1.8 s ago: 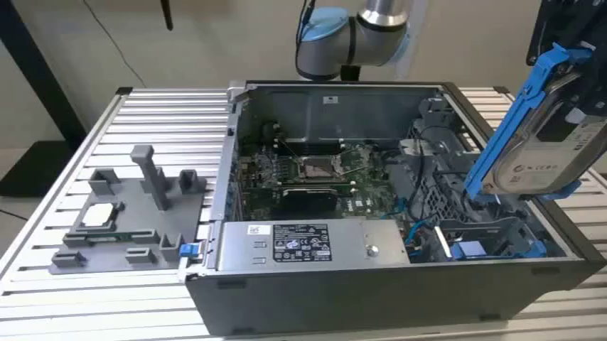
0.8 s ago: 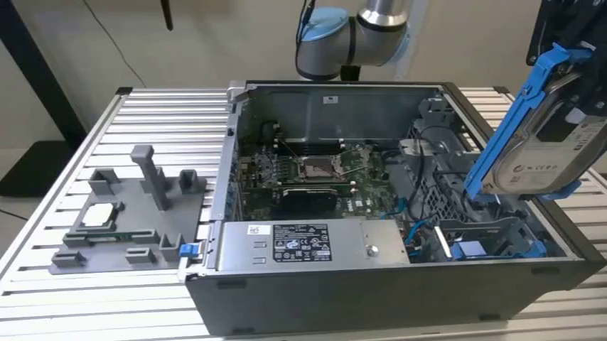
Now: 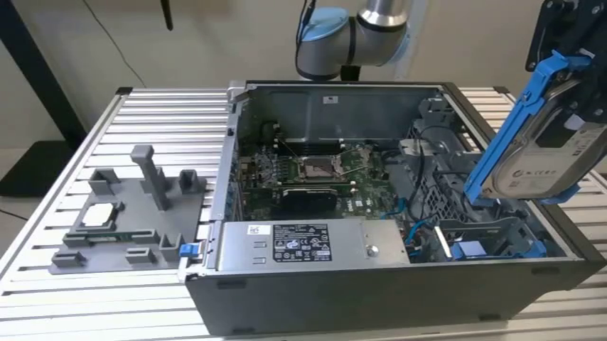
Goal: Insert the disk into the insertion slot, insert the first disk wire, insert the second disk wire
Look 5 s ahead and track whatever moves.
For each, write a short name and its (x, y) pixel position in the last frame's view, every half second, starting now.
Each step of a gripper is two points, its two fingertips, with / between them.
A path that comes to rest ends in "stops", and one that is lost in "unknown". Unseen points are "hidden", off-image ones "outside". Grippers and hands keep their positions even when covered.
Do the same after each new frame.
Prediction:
hard disk in blue caddy: (551, 135) (549, 145) (546, 152) (542, 157) (537, 164) (531, 171) (527, 177) (523, 183) (519, 187) stops
gripper: (537, 137)/(537, 137) (535, 146)/(535, 146) (531, 151)/(531, 151) (526, 155)/(526, 155) (521, 161)/(521, 161) (516, 168)/(516, 168) (512, 174)/(512, 174) (507, 180)/(507, 180) (504, 183)/(504, 183) stops

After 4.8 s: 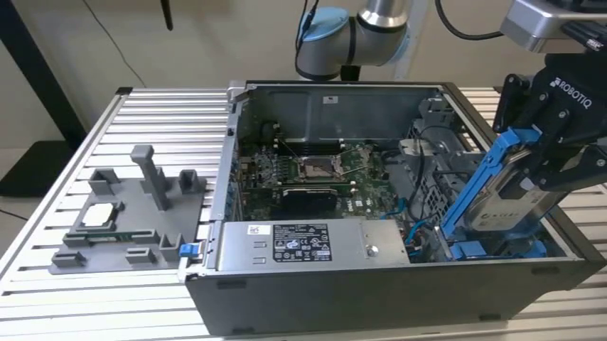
hard disk in blue caddy: (517, 190) (516, 191) (516, 192) (515, 192) (515, 192) (514, 191) (516, 193) (517, 194) (514, 199) (510, 205) (506, 210)
gripper: (501, 186)/(501, 186) (501, 187)/(501, 187) (500, 188)/(500, 188) (500, 188)/(500, 188) (498, 188)/(498, 188) (497, 186)/(497, 186) (502, 188)/(502, 188) (502, 190)/(502, 190) (499, 194)/(499, 194) (495, 199)/(495, 199) (490, 204)/(490, 204)

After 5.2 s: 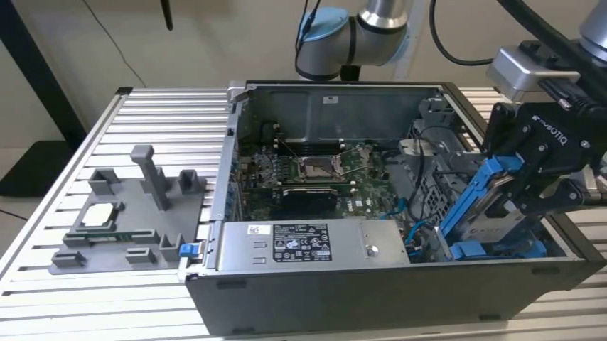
hard disk in blue caddy: (506, 210) (497, 223) (484, 239) (469, 257) stops
gripper: (488, 205)/(488, 205) (483, 206)/(483, 206) (473, 171)/(510, 231) (473, 166)/(510, 224) (474, 157)/(512, 215) (472, 151)/(508, 207) (467, 149)/(502, 205) (464, 149)/(497, 205) (462, 149)/(494, 204) (479, 180)/(479, 180) (481, 180)/(481, 180)

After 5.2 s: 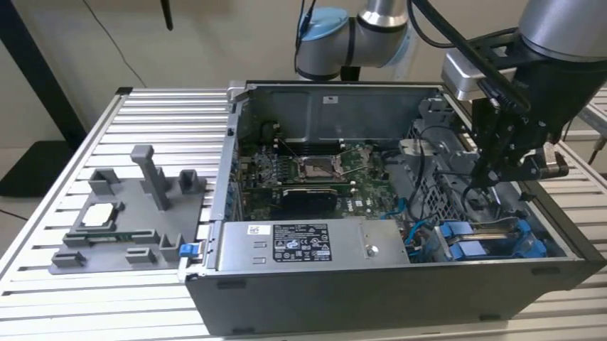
black disk power cable: (457, 174) (458, 175) (460, 179) (463, 181) (467, 182) (471, 183) (472, 184) (475, 182) (478, 182) stops
gripper: (482, 180)/(482, 180) (482, 181)/(482, 181) (484, 187)/(484, 187) (491, 194)/(491, 194) (501, 201)/(501, 201) (505, 204)/(505, 204) (505, 204)/(505, 204) (508, 205)/(508, 205) (511, 209)/(511, 209) (509, 213)/(509, 213) (507, 216)/(507, 216)

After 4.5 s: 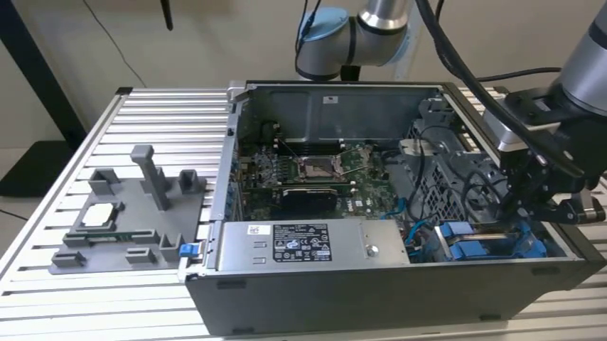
gripper: (509, 213)/(509, 213) (507, 216)/(507, 216) (507, 216)/(507, 216) (506, 217)/(506, 217) (506, 218)/(506, 218) (505, 219)/(505, 219) (505, 219)/(505, 219) (503, 222)/(503, 222) (490, 191)/(525, 249) (493, 186)/(529, 244) (495, 181)/(532, 239)

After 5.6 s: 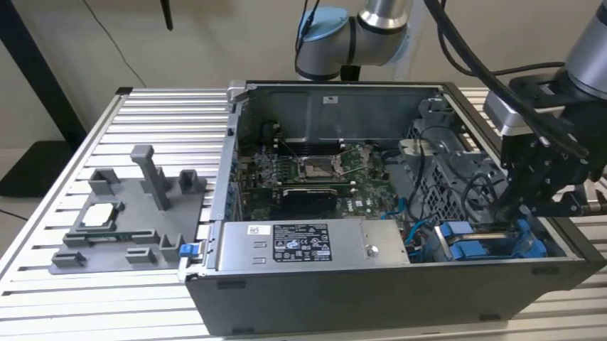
gripper: (497, 176)/(535, 235) (499, 172)/(537, 230) (496, 166)/(534, 223) (496, 165)/(534, 221) (498, 165)/(536, 221) (503, 165)/(541, 221) (508, 165)/(547, 220) (512, 164)/(551, 220) (513, 162)/(551, 218) stops

